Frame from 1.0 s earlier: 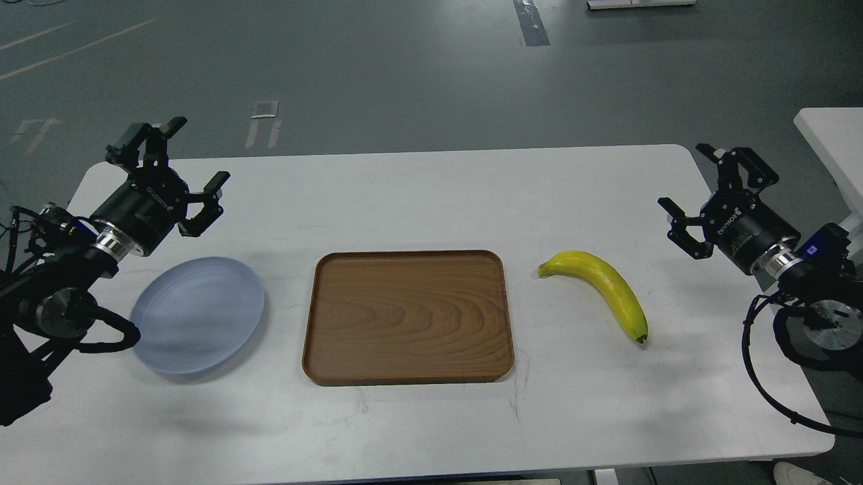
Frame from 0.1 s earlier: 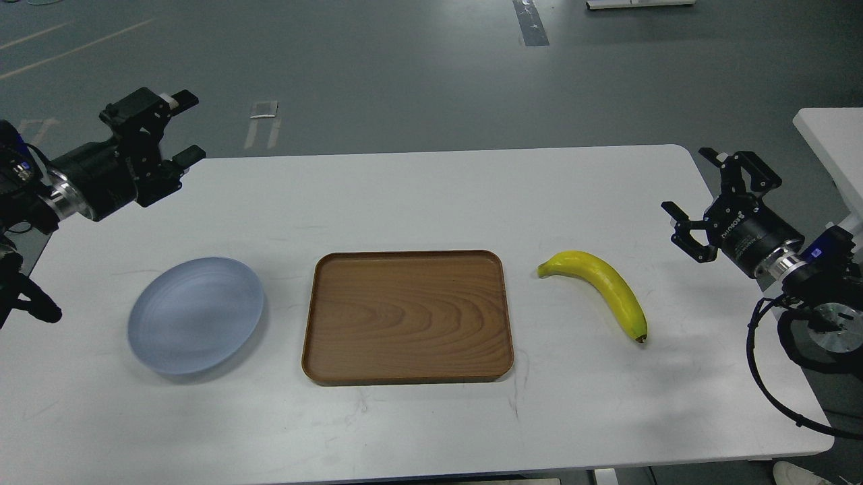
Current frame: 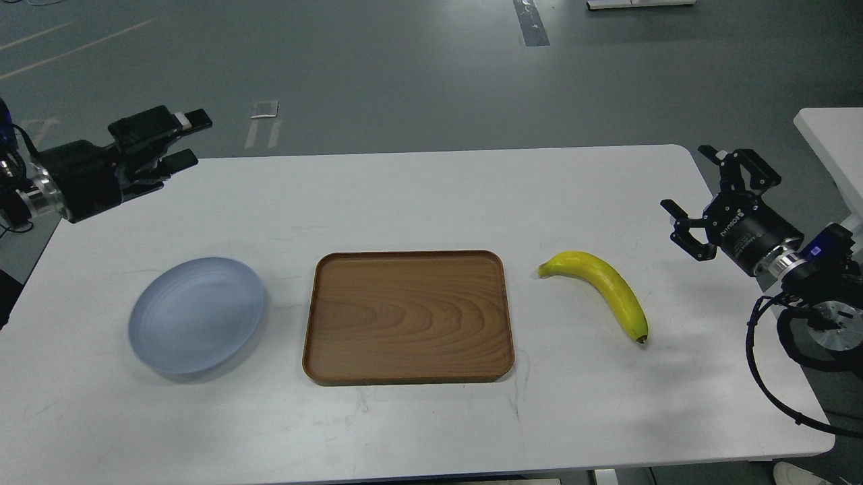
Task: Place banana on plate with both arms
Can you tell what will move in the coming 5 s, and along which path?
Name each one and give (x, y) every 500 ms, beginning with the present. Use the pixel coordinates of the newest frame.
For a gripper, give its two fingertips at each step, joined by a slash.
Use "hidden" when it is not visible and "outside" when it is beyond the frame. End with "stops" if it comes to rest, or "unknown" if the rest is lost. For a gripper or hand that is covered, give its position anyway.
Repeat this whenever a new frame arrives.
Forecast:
light blue plate: (197, 315) (197, 315) (197, 315) (197, 315) (199, 311) (237, 252) (379, 275) (409, 297) (424, 308) (440, 313) (441, 314)
robot's left gripper: (207, 117)/(197, 155) (185, 260)/(140, 251) (149, 301)/(102, 296) (144, 308)/(125, 308) (138, 304)/(138, 304) (185, 225)/(185, 225) (333, 235)/(333, 235) (370, 260)/(370, 260) (385, 268)/(385, 268) (415, 272)/(379, 252) (349, 103)/(335, 143)

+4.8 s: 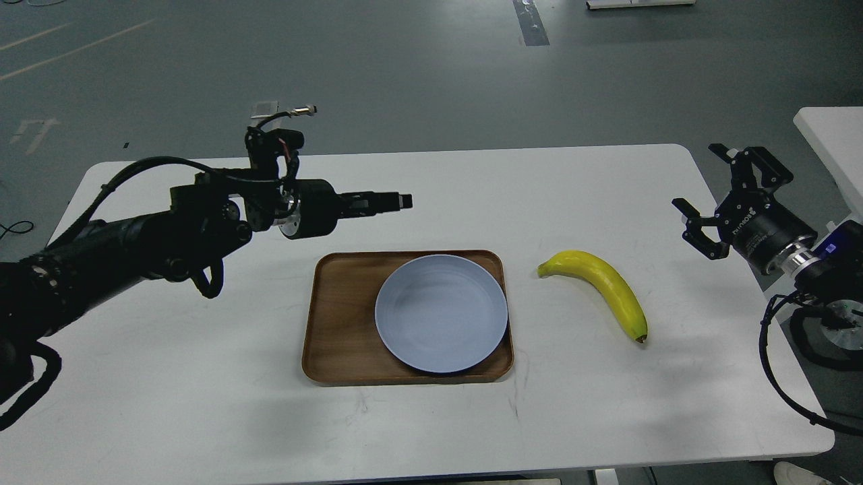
yellow banana: (603, 286) (603, 286) (603, 286) (603, 286) (603, 286) (604, 258) (531, 250) (462, 272) (451, 293) stops
robot's left gripper: (407, 192)/(372, 200) (205, 97)/(233, 148) (198, 107)/(229, 157) (198, 108)/(230, 158) (196, 106)/(228, 156) (197, 103)/(229, 153) (194, 100)/(226, 150) (187, 96)/(219, 147) (183, 93)/(216, 144) (181, 86)/(215, 138) (198, 95)/(231, 146)
robot's right gripper: (714, 149)/(678, 199) (698, 154)/(674, 205) (618, 186)/(650, 204) (602, 265)/(643, 253) (594, 284)/(615, 275) (614, 269)/(616, 267) (523, 231)/(527, 229) (460, 284)/(466, 279) (445, 292)/(480, 268) (493, 145)/(528, 162) (647, 126)/(627, 176)

